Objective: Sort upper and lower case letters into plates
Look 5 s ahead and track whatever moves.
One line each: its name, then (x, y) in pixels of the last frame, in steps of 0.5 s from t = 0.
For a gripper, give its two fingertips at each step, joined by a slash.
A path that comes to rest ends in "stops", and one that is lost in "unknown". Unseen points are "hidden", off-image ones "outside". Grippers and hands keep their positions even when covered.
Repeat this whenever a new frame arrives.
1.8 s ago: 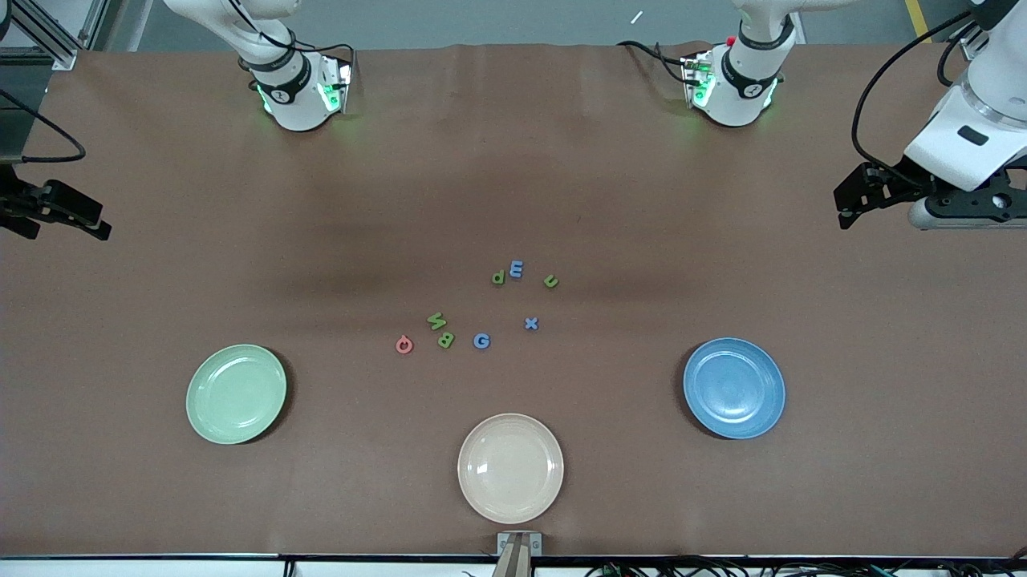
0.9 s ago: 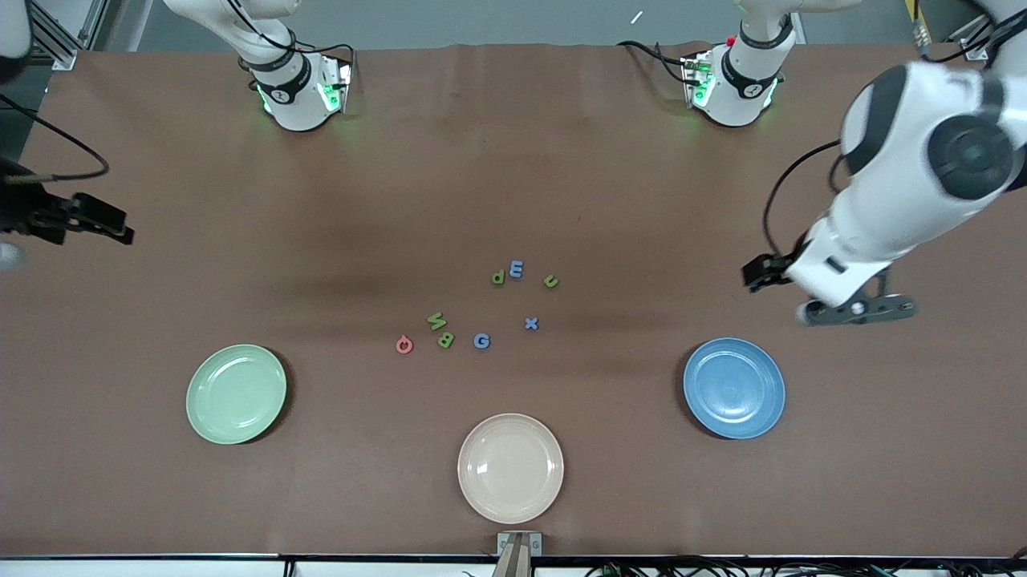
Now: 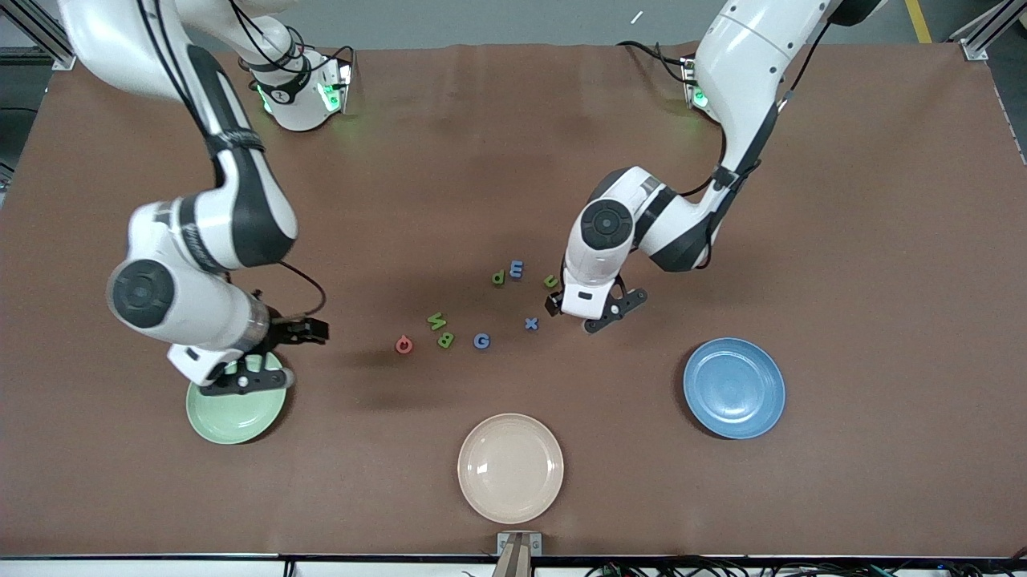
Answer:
red letter Q: (404, 345) (404, 345) (404, 345) hidden (404, 345) (404, 345) (395, 354) (329, 382) (270, 402) hidden (262, 399)
green letter u: (550, 280) hidden hidden hidden hidden hidden hidden (725, 396) stops
robot's left gripper: (561, 311)/(595, 289) (548, 298)/(574, 274) (548, 295)/(569, 275) (544, 288)/(557, 276) (593, 339)/(601, 331) (727, 396)/(737, 388) (696, 402)/(725, 382) (575, 361)/(612, 348) (529, 342)/(559, 340) (515, 330)/(543, 330) (524, 330)/(536, 330)
robot's right gripper: (275, 346)/(324, 340) (323, 352)/(368, 357) (357, 350)/(398, 358) (379, 342)/(419, 351) (389, 338)/(418, 345) (398, 340)/(414, 344) (396, 344)/(411, 348) (318, 386)/(335, 387) (234, 404)/(254, 401) (226, 404)/(268, 397) (322, 376)/(362, 371)

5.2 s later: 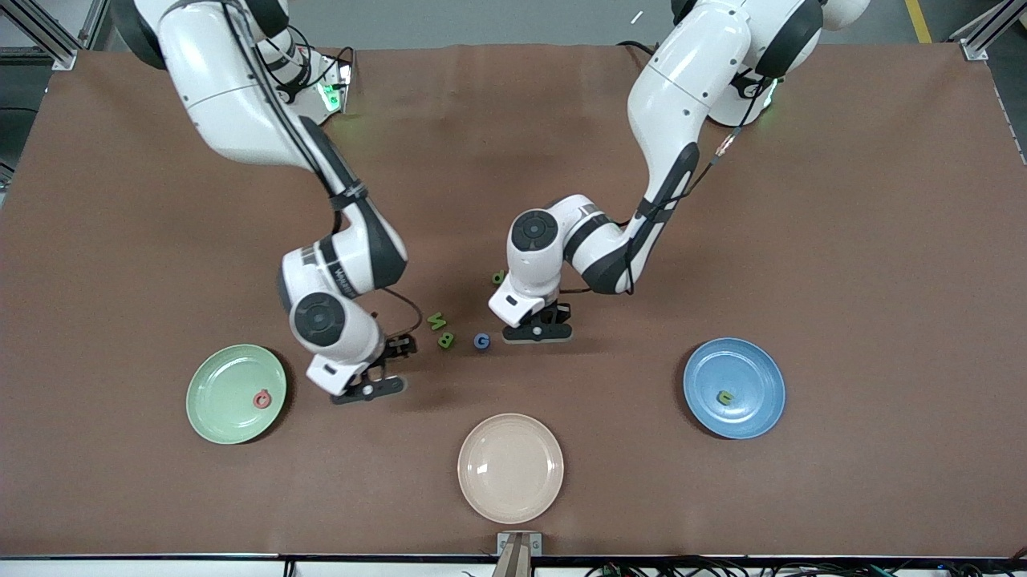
green letter N: (436, 321) hidden hidden hidden hidden hidden hidden hidden (250, 389) stops
robot's left gripper: (529, 332)/(541, 332) (637, 394)/(649, 391) (714, 405)/(729, 400) (673, 376)/(712, 356) (575, 320)/(605, 297) (520, 283)/(535, 255) (516, 281)/(525, 255) (514, 284)/(522, 258) (511, 276)/(517, 261) (555, 315)/(562, 299) (668, 377)/(679, 362)
robot's right gripper: (361, 363)/(401, 355) (413, 334)/(450, 321) (419, 330)/(449, 320) (428, 327)/(443, 322) (384, 348)/(400, 344) (275, 381)/(293, 375) (227, 390)/(252, 382) (257, 394)/(300, 381) (356, 368)/(398, 369) (414, 338)/(450, 349) (432, 335)/(460, 344)

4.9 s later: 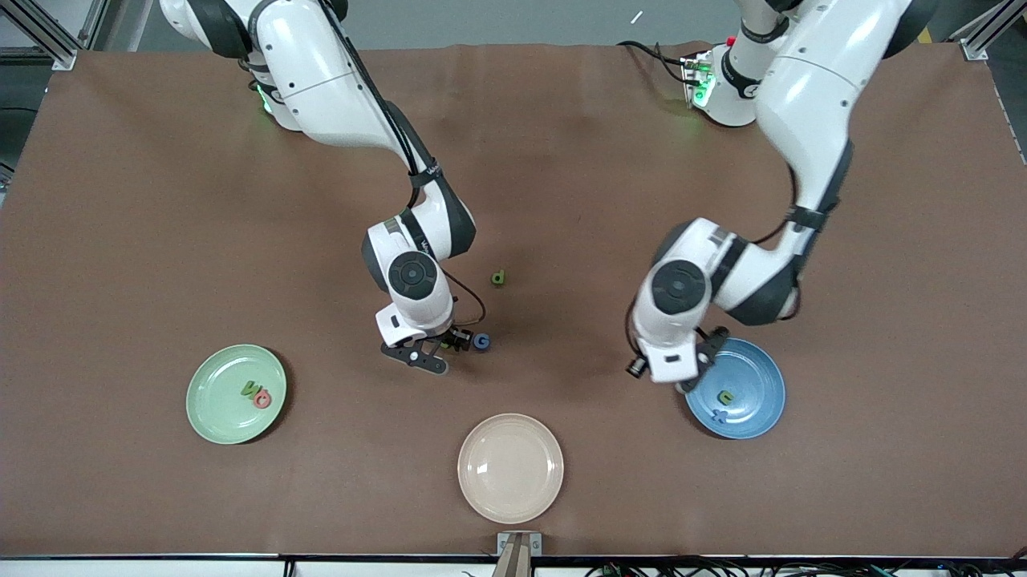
green letter p: (497, 277) (497, 277) (497, 277) hidden hidden hidden hidden hidden hidden hidden (762, 401)
robot's left gripper: (644, 365)/(654, 350) (733, 392)/(745, 378) (707, 388)/(734, 360) (563, 321)/(593, 300) (501, 279)/(528, 269) (486, 272)/(508, 269) (492, 280)/(509, 279) (519, 300)/(531, 298) (636, 372)/(650, 368) (738, 398)/(752, 395) (760, 412)/(797, 404)
robot's right gripper: (428, 335)/(458, 345) (444, 338)/(455, 342) (393, 362)/(406, 364) (264, 401)/(279, 398) (211, 409)/(233, 403) (251, 412)/(286, 402) (338, 392)/(373, 389) (392, 369)/(427, 368) (409, 362)/(444, 362) (457, 343)/(490, 345) (466, 339)/(498, 340)

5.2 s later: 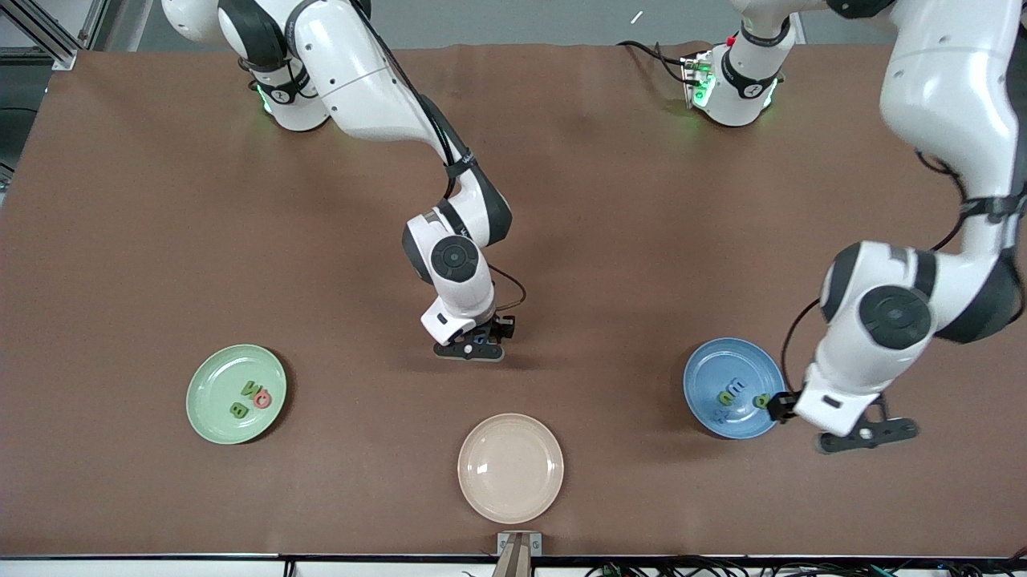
blue letter G: hidden hidden hidden (252, 395) (211, 393) (217, 400) stops
robot's left gripper: (788, 420)/(841, 409) (857, 353)/(922, 338) (884, 261)/(957, 255) (864, 219)/(935, 215) (852, 218)/(923, 216) (852, 223)/(922, 220) (850, 236)/(919, 234) (850, 236)/(920, 233) (864, 231)/(937, 228) stops
robot's right gripper: (471, 337)/(500, 338) (478, 339)/(492, 339) (379, 380)/(395, 378) (233, 393)/(250, 387) (184, 391)/(203, 381) (172, 421)/(221, 395) (129, 399)/(186, 376) (106, 329)/(166, 316) (81, 263)/(144, 254) (66, 242)/(131, 235) (58, 234)/(125, 228)

